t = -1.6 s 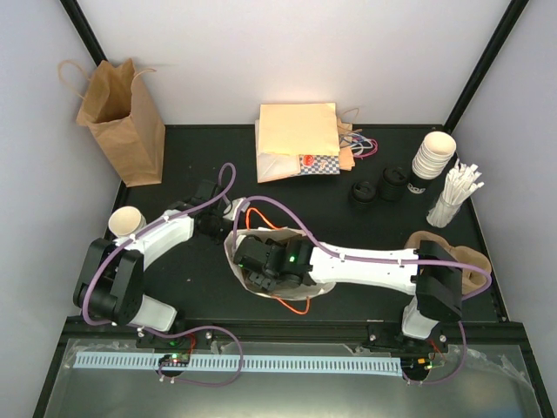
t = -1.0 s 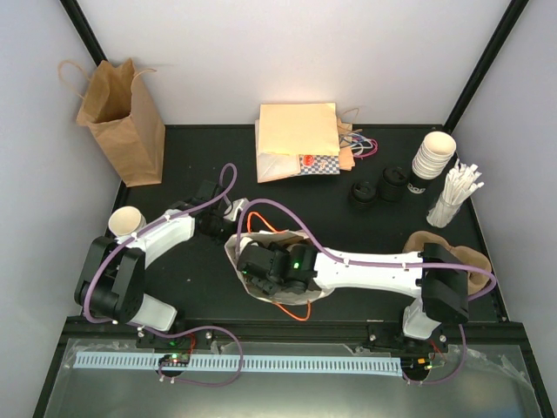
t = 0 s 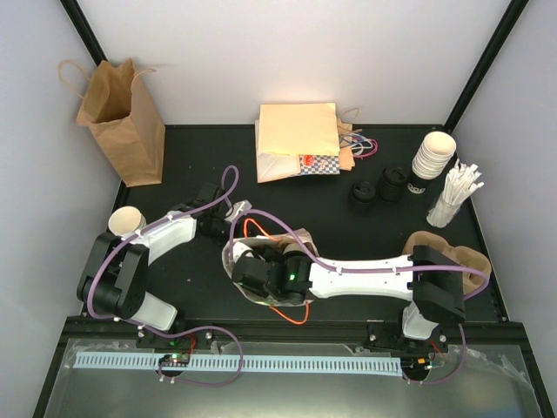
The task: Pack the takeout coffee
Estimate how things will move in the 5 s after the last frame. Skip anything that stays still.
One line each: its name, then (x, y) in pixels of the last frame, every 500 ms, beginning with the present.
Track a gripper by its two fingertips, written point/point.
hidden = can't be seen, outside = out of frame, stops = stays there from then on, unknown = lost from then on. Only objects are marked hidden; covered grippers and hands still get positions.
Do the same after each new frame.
printed paper bag with orange handles: (273, 265) (278, 265) (282, 265) (283, 264) (282, 271) (281, 279) (281, 283) (286, 285) (286, 285) (284, 261) (286, 234)
robot's left gripper: (254, 244)/(261, 243) (254, 245)/(261, 244) (252, 246)/(260, 245) (238, 228)/(255, 227) (227, 225)/(244, 228) (220, 250)/(235, 254) (224, 271)/(236, 272) (230, 270)/(242, 271) (233, 269)/(245, 269) (229, 255)/(242, 255) (229, 254)/(242, 253)
robot's right gripper: (250, 274)/(262, 254) (255, 276)/(267, 256) (258, 276)/(272, 255) (261, 272)/(273, 251) (262, 279)/(280, 249) (261, 289)/(276, 259) (262, 293)/(275, 265) (265, 301)/(279, 270) (265, 298)/(277, 270) (264, 273)/(280, 249) (269, 245)/(287, 225)

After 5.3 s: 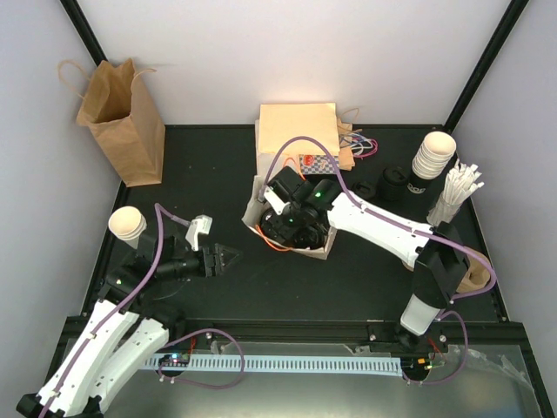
printed paper bag with orange handles: (290, 219) (296, 215) (303, 211) stops
black lidded coffee cup: (274, 223) (279, 205) (284, 188) (286, 181) (294, 163) (292, 191) (278, 264) (270, 284) (264, 282) (258, 279) (258, 280)
robot's left gripper: (228, 254)/(242, 254) (238, 242)/(250, 241) (251, 224)/(262, 224) (255, 217)/(267, 216) (252, 210)/(264, 212) (248, 210)/(260, 213) (222, 220)/(240, 221) (210, 228)/(229, 228) (210, 230)/(229, 230) stops
robot's right gripper: (268, 233)/(286, 214) (275, 213)/(295, 197) (276, 197)/(298, 181) (281, 194)/(303, 178) (284, 178)/(310, 162) (289, 176)/(307, 154) (284, 298)/(291, 273) (263, 296)/(281, 276) (259, 297)/(278, 276) (253, 297)/(275, 273) (252, 288)/(275, 262)

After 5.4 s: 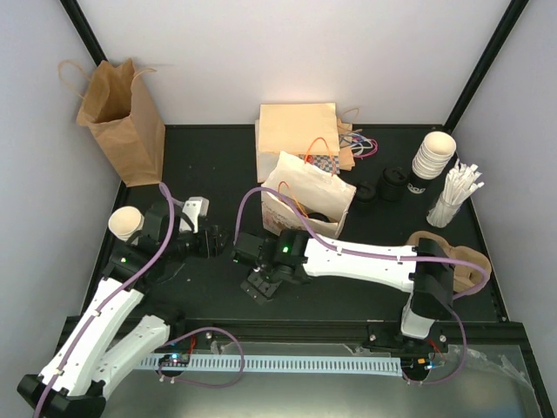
black lidded coffee cup: (259, 281) (259, 281) (259, 281) (259, 281) hidden hidden (238, 191) (279, 174) (314, 192) (311, 201) (309, 211)
robot's left gripper: (212, 232)/(231, 233) (212, 232)/(231, 233) (212, 233)/(231, 234) (212, 233)/(231, 234) (211, 236)/(230, 237) (200, 233)/(229, 234) (192, 223)/(224, 224) (208, 217)/(236, 219) (224, 207)/(249, 209) (227, 194)/(252, 197) (239, 186)/(262, 191)
robot's right gripper: (253, 292)/(275, 265) (252, 291)/(272, 268) (254, 290)/(272, 268) (254, 288)/(270, 268) (258, 286)/(274, 266) (250, 267)/(267, 245) (244, 199)/(268, 174) (302, 163)/(331, 146) (316, 197)/(342, 182) (305, 201)/(328, 188) (306, 216)/(327, 204)

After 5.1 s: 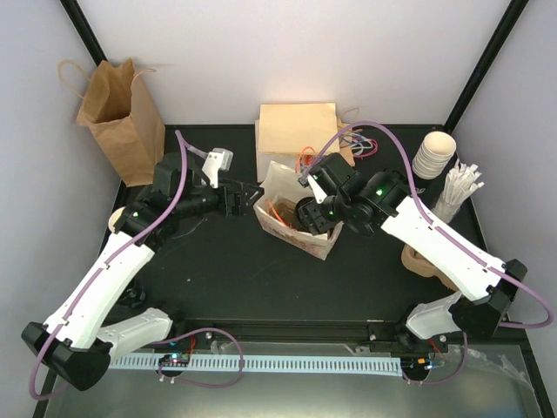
printed paper bag with orange handles: (299, 212) (296, 215) (293, 221) (292, 229) (292, 235) (288, 247) (287, 258) (291, 260) (291, 263) stops
black lidded coffee cup: (308, 213) (304, 218) (300, 227) (300, 234) (298, 239) (291, 254) (285, 267) hidden hidden hidden hidden
brown pulp cup carrier: (298, 221) (295, 223) (291, 229) (288, 237) (290, 239) hidden hidden hidden hidden hidden hidden
robot's left gripper: (238, 185)/(262, 191) (236, 185)/(260, 191) (243, 191)/(266, 201) (246, 203)/(269, 215) (241, 229)/(268, 232) (240, 233)/(240, 233) (245, 241)/(245, 241) (249, 251)/(249, 251) (249, 253)/(249, 253) stops
robot's right gripper: (303, 219)/(324, 206) (295, 224)/(314, 212) (297, 226)/(317, 213) (301, 237)/(319, 223) (297, 239)/(315, 224) (290, 249)/(308, 231) (283, 280)/(296, 255) (274, 265)/(289, 241) (273, 276)/(284, 253) (275, 270)/(285, 248) (279, 270)/(287, 248)

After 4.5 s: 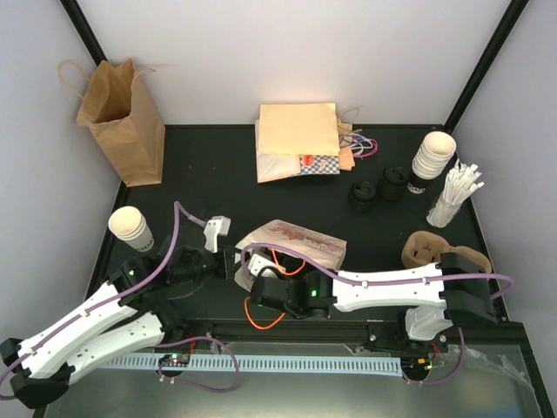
printed paper bag with orange handles: (292, 266) (292, 266) (292, 267) (294, 269) (295, 271) (295, 272) (295, 273) stops
robot's left gripper: (248, 255)/(248, 255) (247, 256)/(247, 256) (247, 259)/(248, 259) (229, 245)/(246, 247) (223, 213)/(243, 209) (253, 203)/(268, 199) (280, 205)/(294, 203) (288, 209)/(300, 206) (298, 211)/(306, 210) (295, 222)/(301, 221) (292, 225)/(298, 223)

